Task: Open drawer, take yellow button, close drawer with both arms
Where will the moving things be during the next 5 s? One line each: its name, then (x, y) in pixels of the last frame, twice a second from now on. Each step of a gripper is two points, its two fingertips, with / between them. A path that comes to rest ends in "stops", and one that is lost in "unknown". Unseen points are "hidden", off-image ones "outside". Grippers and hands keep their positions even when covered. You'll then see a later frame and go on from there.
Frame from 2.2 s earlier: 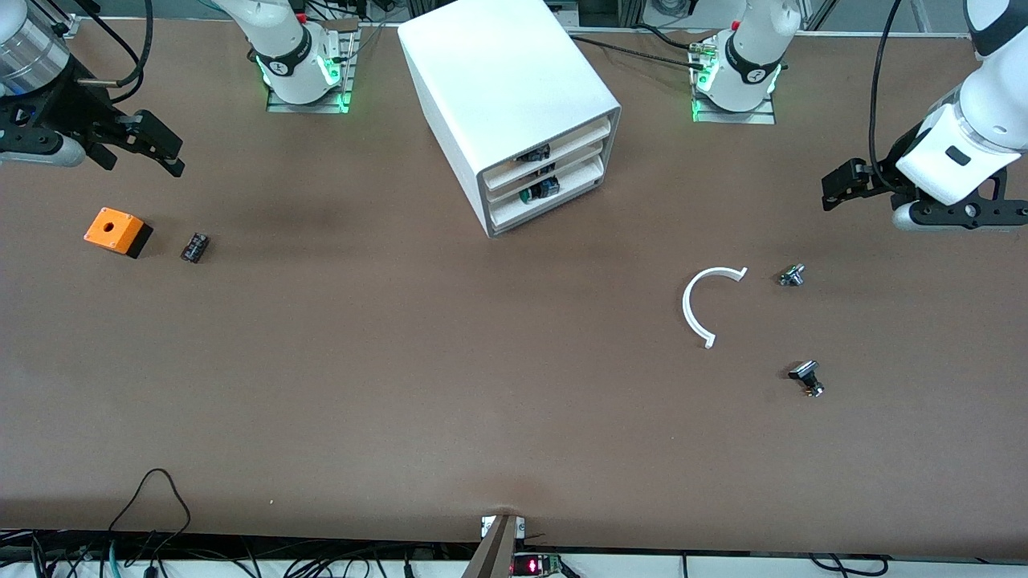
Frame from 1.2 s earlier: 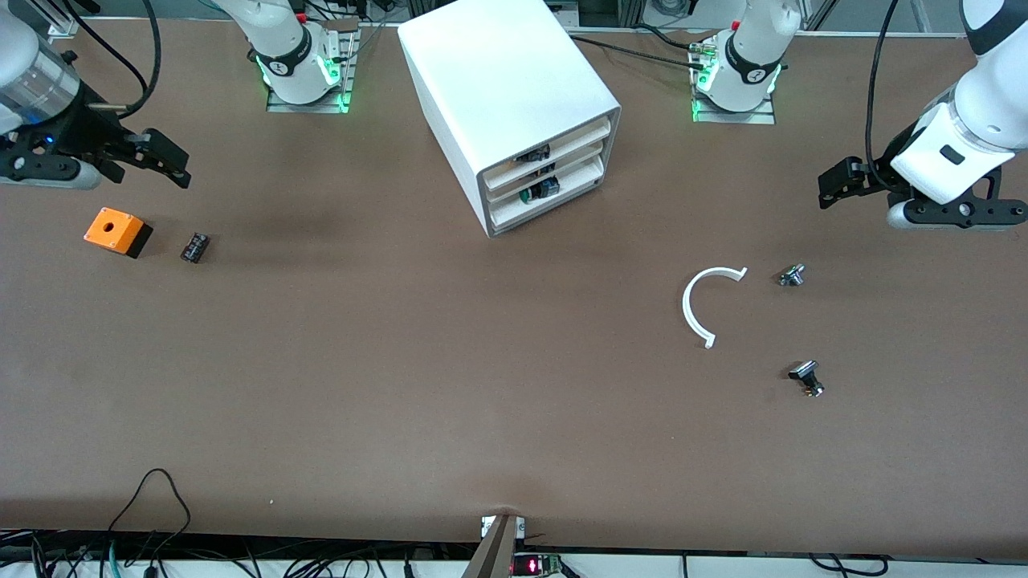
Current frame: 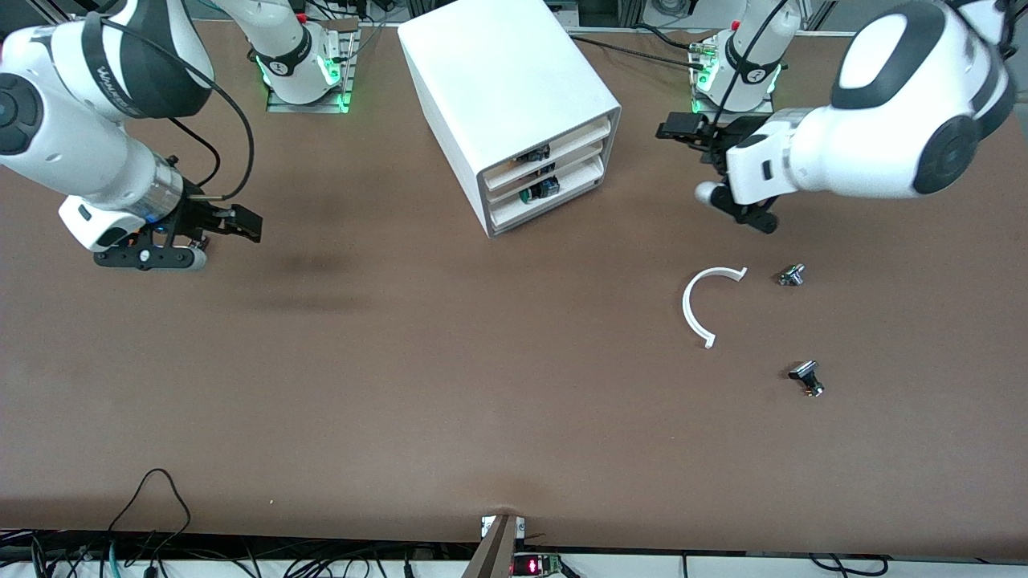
white top drawer: (528, 109) (528, 109) (528, 109) (528, 109) (528, 109) (529, 109) (531, 115) (534, 120) (553, 155) (568, 185) (571, 189)
yellow button with black body: (532, 154) (532, 154) (532, 154) (532, 154) (532, 154) (532, 154) (534, 157) (536, 160) (557, 194) (572, 226) (574, 230)
robot's left gripper: (658, 133)/(698, 157) (609, 165)/(635, 199) (589, 158)/(611, 194) (586, 150)/(607, 186) (579, 152)/(597, 186) (564, 147)/(573, 164) (559, 141)/(568, 159) (561, 147)/(563, 153) (595, 192)/(597, 198) (610, 226)/(613, 233) (634, 232)/(648, 263)
robot's right gripper: (202, 236)/(256, 238) (235, 246)/(287, 252) (279, 235)/(331, 246) (291, 244)/(343, 257) (314, 238)/(365, 254) (329, 233)/(379, 252) (359, 234)/(406, 257) (376, 249)/(420, 279) (406, 263)/(446, 296) (468, 253)/(497, 294) (516, 227)/(539, 271)

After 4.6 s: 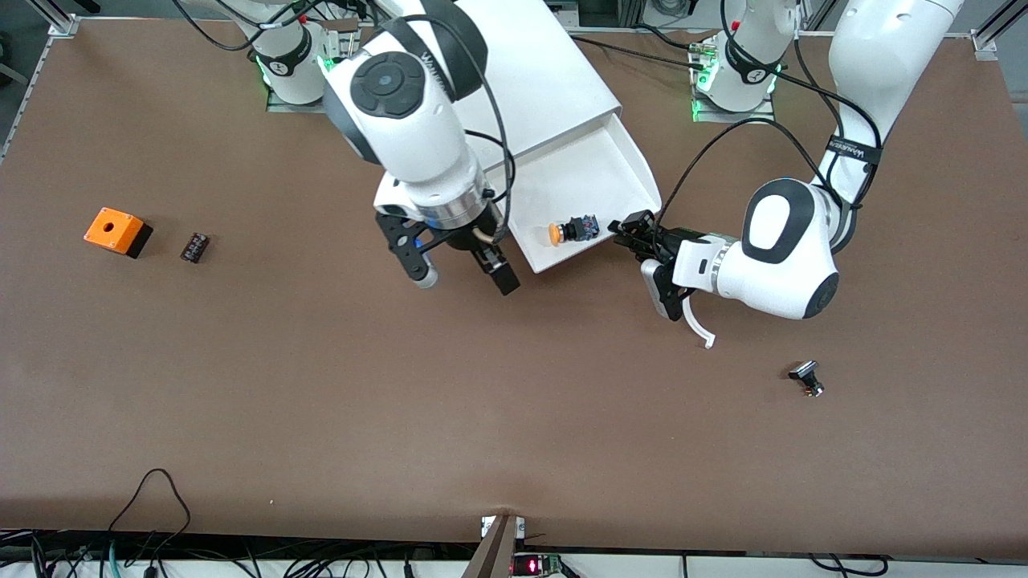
yellow button with black body: (573, 230) (575, 230) (575, 230) (573, 230) (569, 235) (561, 240) (561, 239) (576, 223) (525, 236) (419, 280) (316, 321)
robot's left gripper: (609, 227)/(614, 237) (652, 236)/(669, 271) (725, 254)/(748, 291) (738, 262)/(769, 298) (738, 262)/(768, 298) (736, 262)/(767, 298) (734, 262)/(764, 297) (734, 262)/(764, 298) (733, 262)/(764, 297) (695, 255)/(732, 286) (681, 277)/(726, 295)
robot's right gripper: (480, 249)/(508, 290) (524, 222)/(545, 266) (560, 211)/(577, 254) (571, 210)/(588, 249) (575, 227)/(583, 246) (569, 229)/(576, 249) (565, 229)/(572, 249) (580, 214)/(592, 231) (537, 220)/(554, 235) (419, 262)/(441, 272) (311, 308)/(334, 313)

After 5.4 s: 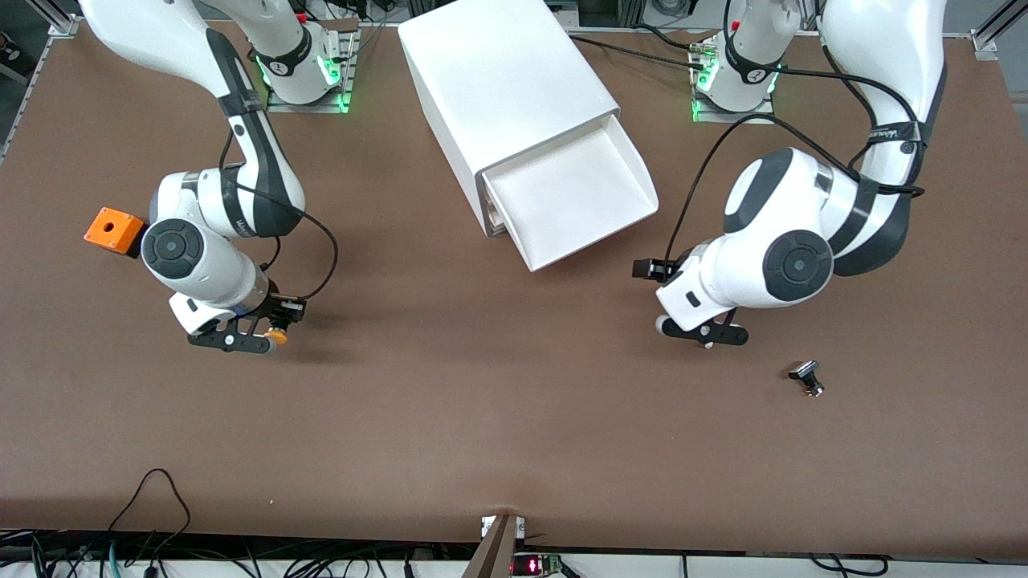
white top drawer: (570, 189) (570, 189) (570, 189) (570, 188) (561, 168) (546, 142) (536, 124) (530, 112) stops
yellow button with black body: (278, 328) (269, 327) (260, 326) stops
robot's left gripper: (643, 273)/(693, 280) (605, 277)/(654, 274) (609, 266)/(656, 259) (574, 258)/(618, 243) (571, 233)/(615, 219) (555, 220)/(597, 207) (532, 196)/(574, 182) (529, 187)/(571, 174) (523, 178)/(565, 165) (525, 186)/(567, 172) (567, 227)/(612, 222)
robot's right gripper: (273, 314)/(294, 317) (243, 315)/(263, 316) (238, 314)/(256, 314) (229, 319)/(259, 320) (200, 325)/(246, 323) (179, 283)/(230, 276) (145, 244)/(203, 239) (111, 216)/(174, 213) (89, 195)/(154, 196) (94, 198)/(158, 200) (88, 205)/(152, 208)

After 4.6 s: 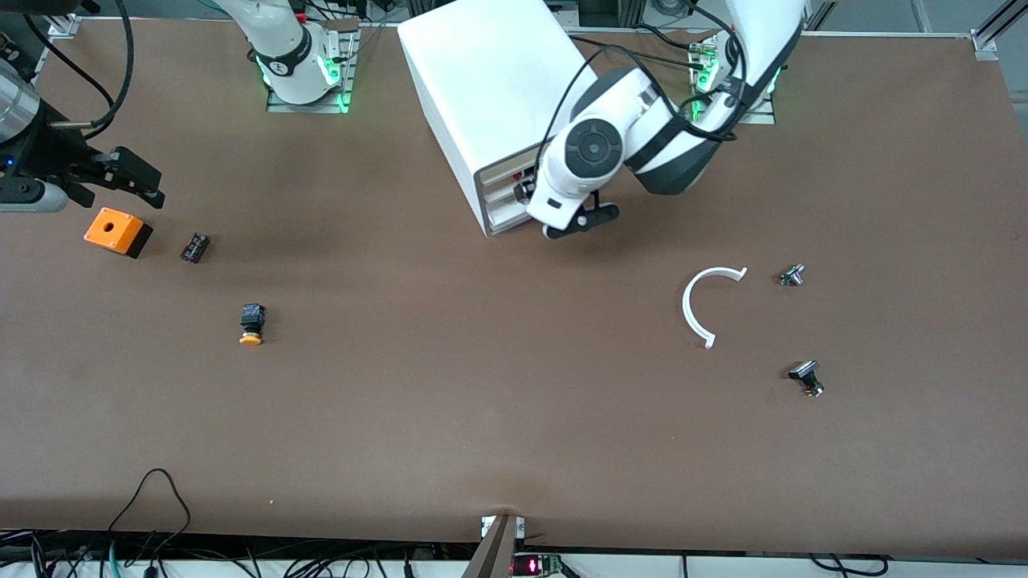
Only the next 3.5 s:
robot's left gripper: (529, 193)/(571, 179) (571, 229)/(616, 227) (587, 237)/(625, 242) (710, 269)/(758, 278) (765, 262)/(825, 274) (840, 248)/(908, 260) (846, 234)/(915, 241) (842, 226)/(909, 231)

